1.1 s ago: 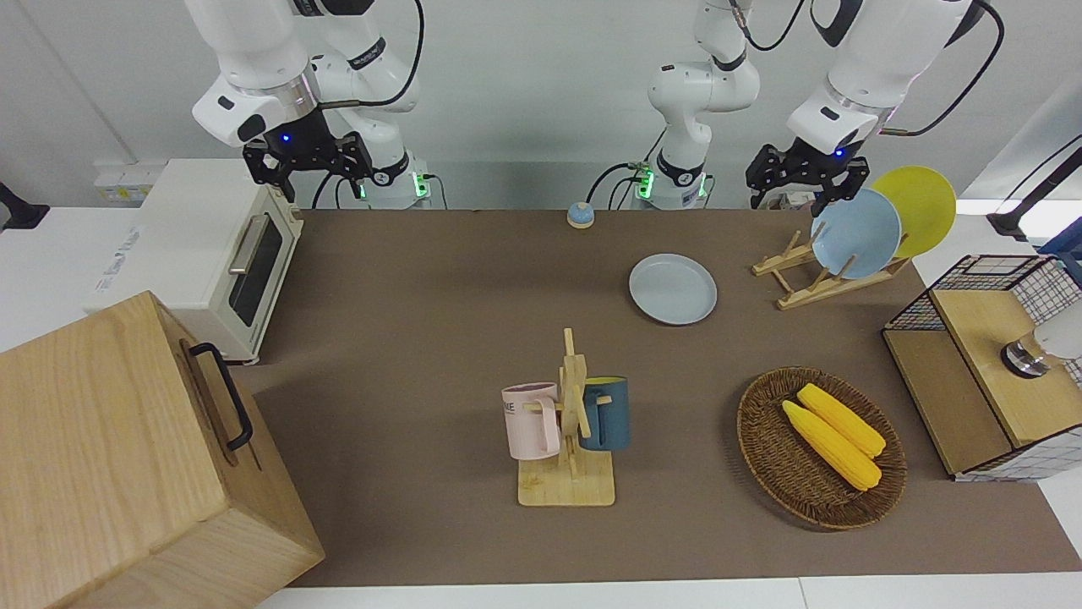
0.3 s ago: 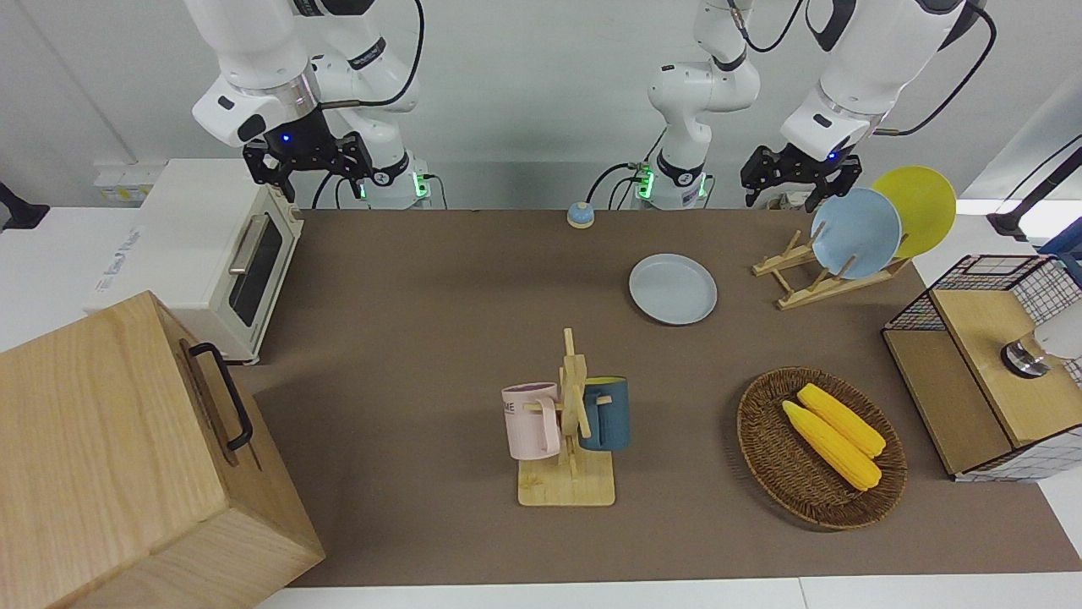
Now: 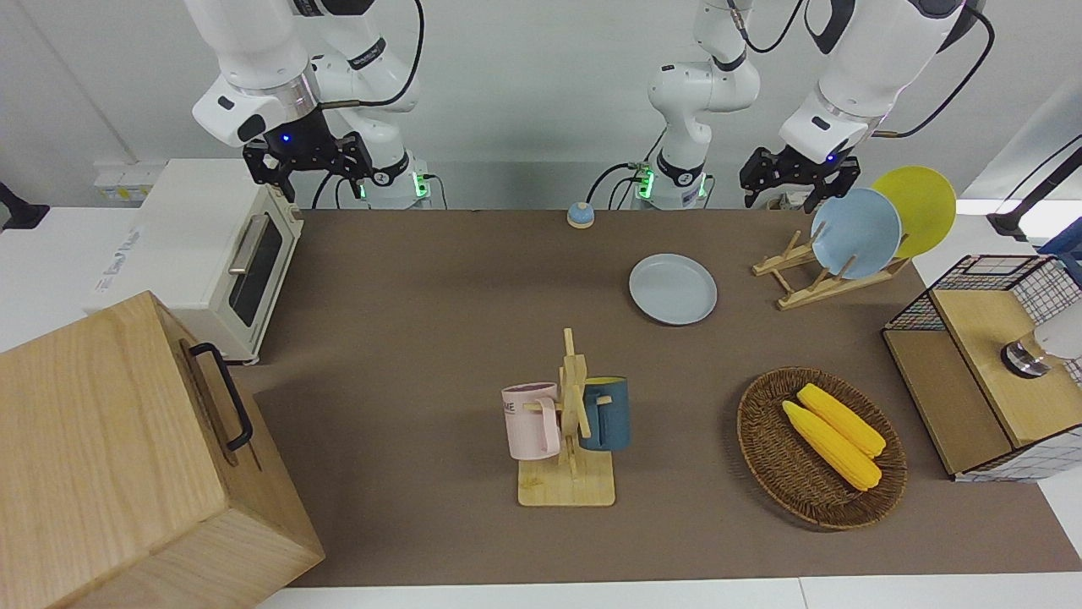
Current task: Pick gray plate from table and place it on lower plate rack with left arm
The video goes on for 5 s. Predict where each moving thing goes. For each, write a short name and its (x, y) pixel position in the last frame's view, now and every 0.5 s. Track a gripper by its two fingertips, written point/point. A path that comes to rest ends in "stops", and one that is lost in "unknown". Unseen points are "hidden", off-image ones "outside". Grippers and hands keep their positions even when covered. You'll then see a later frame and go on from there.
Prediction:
gray plate: (673, 288) (673, 288) (673, 288) (673, 288) (673, 288) (673, 288) (673, 288) (672, 288) (670, 289) (682, 286) (699, 268)
robot's left gripper: (746, 208)/(800, 213) (728, 240)/(778, 244) (712, 262)/(757, 265) (705, 276)/(747, 277) (697, 279)/(737, 280) (688, 282)/(726, 282) (694, 287)/(715, 287) (706, 288)/(708, 288) (710, 287)/(711, 287) (724, 280)/(725, 280) (752, 253)/(754, 253)

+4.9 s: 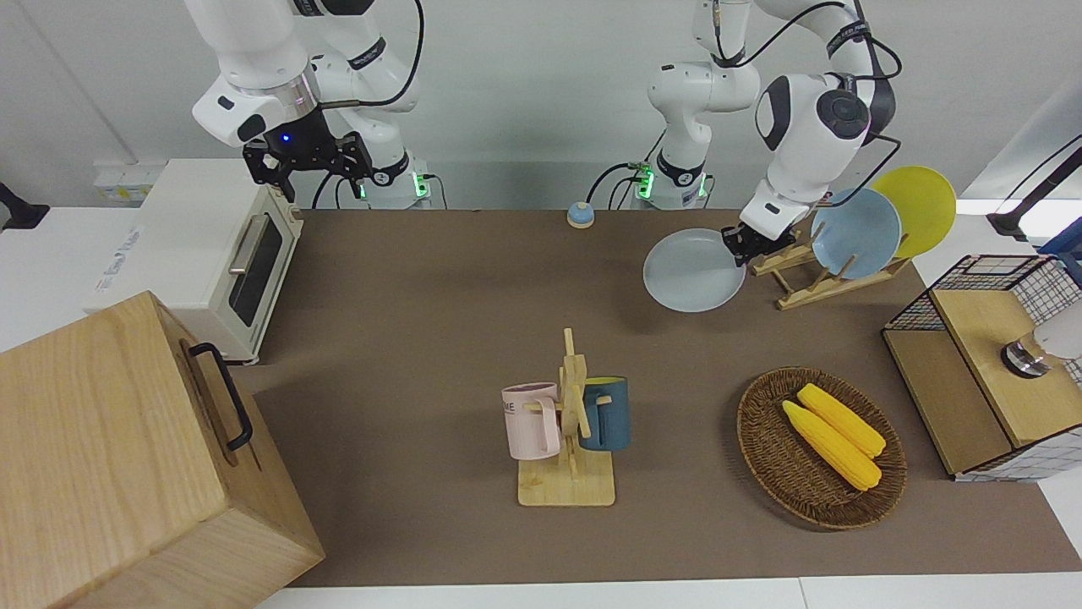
gray plate: (695, 271) (727, 253) (759, 245) (806, 238) (825, 249) (810, 255) stops
robot's left gripper: (747, 257)/(748, 257) (786, 240)/(787, 239) (834, 219)/(836, 218) (875, 206)/(877, 205) (857, 216)/(859, 215) (840, 219)/(841, 218) (829, 224)/(830, 223) (817, 231)/(837, 218) (802, 237)/(842, 213) (783, 236)/(831, 216) (777, 228)/(831, 215)

